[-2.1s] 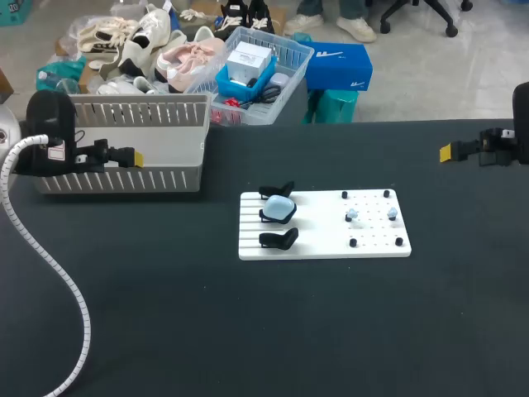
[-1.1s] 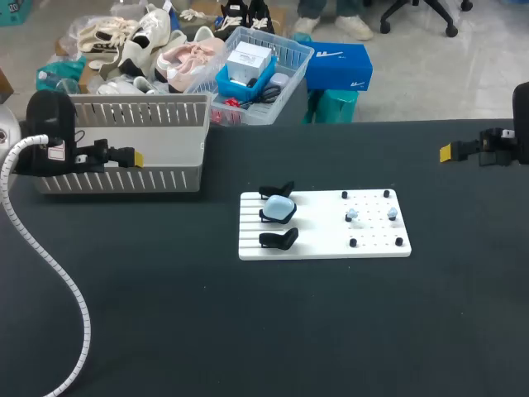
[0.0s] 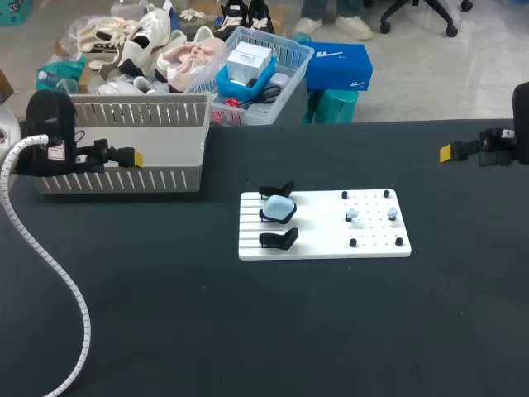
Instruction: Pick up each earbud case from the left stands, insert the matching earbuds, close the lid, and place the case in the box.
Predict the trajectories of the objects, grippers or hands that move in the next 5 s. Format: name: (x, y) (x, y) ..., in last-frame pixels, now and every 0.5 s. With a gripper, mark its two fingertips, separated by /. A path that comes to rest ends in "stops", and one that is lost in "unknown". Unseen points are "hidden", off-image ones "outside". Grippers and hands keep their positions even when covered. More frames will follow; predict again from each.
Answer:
robot's left gripper: (104, 168)/(141, 163) (124, 146)/(156, 153) (158, 140)/(170, 165) (200, 151)/(196, 192) (230, 172)/(225, 207) (241, 181)/(241, 215) (247, 199)/(249, 223) (256, 202)/(258, 219) (261, 203)/(263, 219) (268, 204)/(270, 219) (272, 203)/(274, 217)

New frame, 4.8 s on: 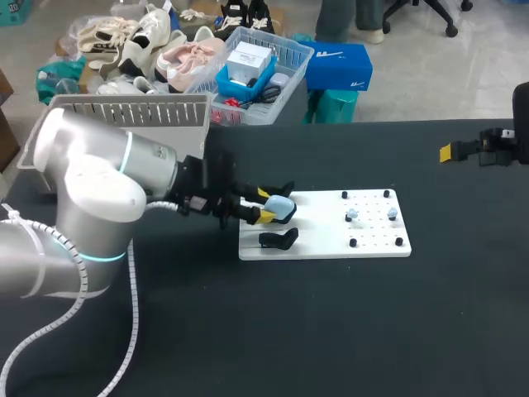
light blue earbud case: (279, 208) (279, 208) (279, 208) (276, 193) (265, 172) (259, 170) (264, 181) (268, 186) (269, 186) (279, 193) (294, 202)
robot's left gripper: (271, 204)/(273, 218) (273, 206)/(275, 218) (274, 206)/(276, 216) (272, 196)/(273, 205) (264, 170)/(264, 179) (255, 168)/(253, 179) (263, 181)/(262, 194) (267, 183)/(267, 196) (268, 184)/(267, 196) (275, 188)/(274, 201) (294, 199)/(294, 210)

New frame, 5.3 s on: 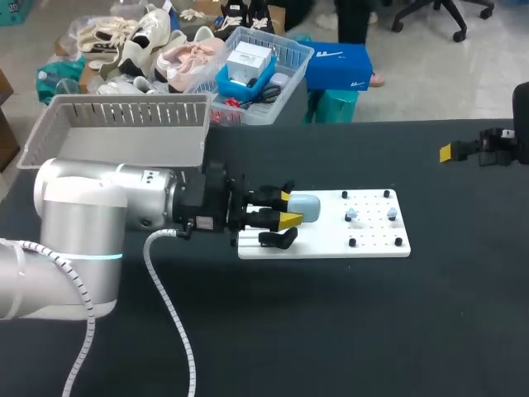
robot's right gripper: (444, 157)/(480, 160) (441, 160)/(477, 164) (425, 185)/(459, 182) (419, 191)/(453, 190) (390, 219)/(422, 209) (367, 232)/(400, 222) (365, 234)/(399, 224) (342, 250)/(375, 233) (325, 252)/(360, 234) (320, 244)/(358, 229) (318, 231)/(357, 218)

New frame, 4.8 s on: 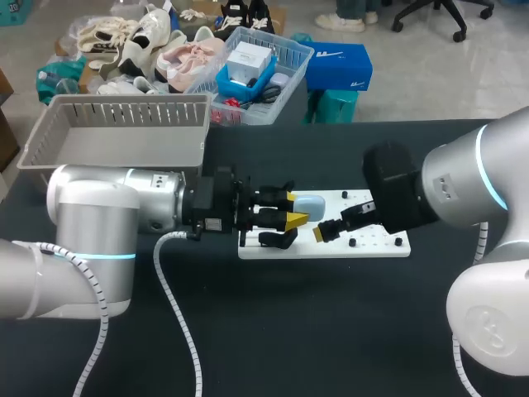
robot's right gripper: (319, 236)/(358, 223) (319, 226)/(358, 214) (317, 220)/(356, 209) (314, 216)/(353, 205) (314, 216)/(353, 205) (314, 200)/(353, 189) (336, 206)/(374, 185) (373, 225)/(414, 201) (381, 227)/(420, 203) (389, 221)/(407, 209) (392, 223)/(407, 214)

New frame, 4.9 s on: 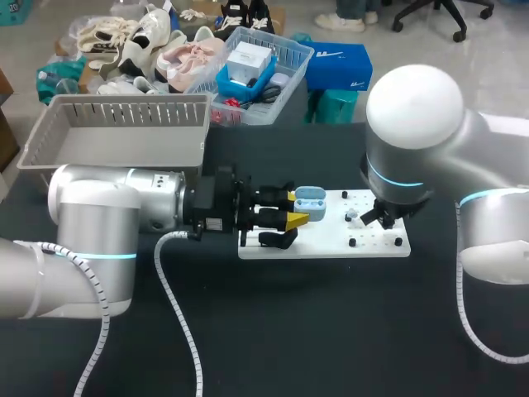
robot's right gripper: (392, 223)/(408, 214) (390, 221)/(405, 212) (390, 218)/(402, 211) (393, 216)/(399, 212) (382, 203)/(389, 199) (363, 210)/(370, 204) (329, 220)/(337, 214) (325, 219)/(332, 213) (327, 191)/(336, 189) (325, 190)/(334, 188) (327, 186)/(337, 186)

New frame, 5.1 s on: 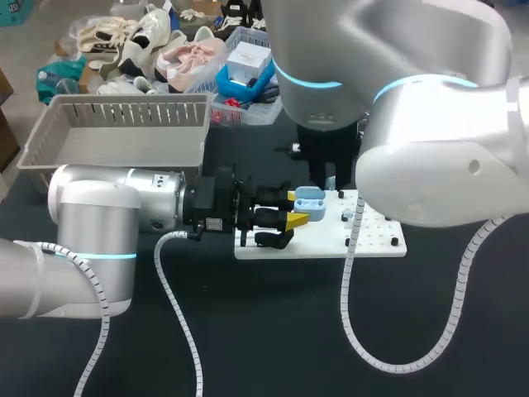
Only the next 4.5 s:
light blue earbud: (331, 184) (328, 187) (325, 189) (321, 192) (318, 194) (319, 194) (318, 195) (317, 196) (316, 198) (315, 201)
robot's right gripper: (329, 186)/(339, 187) (326, 191)/(335, 192) (319, 190)/(327, 192) (315, 191)/(323, 193) (318, 197)/(326, 199) (319, 197)/(327, 199) (318, 198)/(326, 199) stops

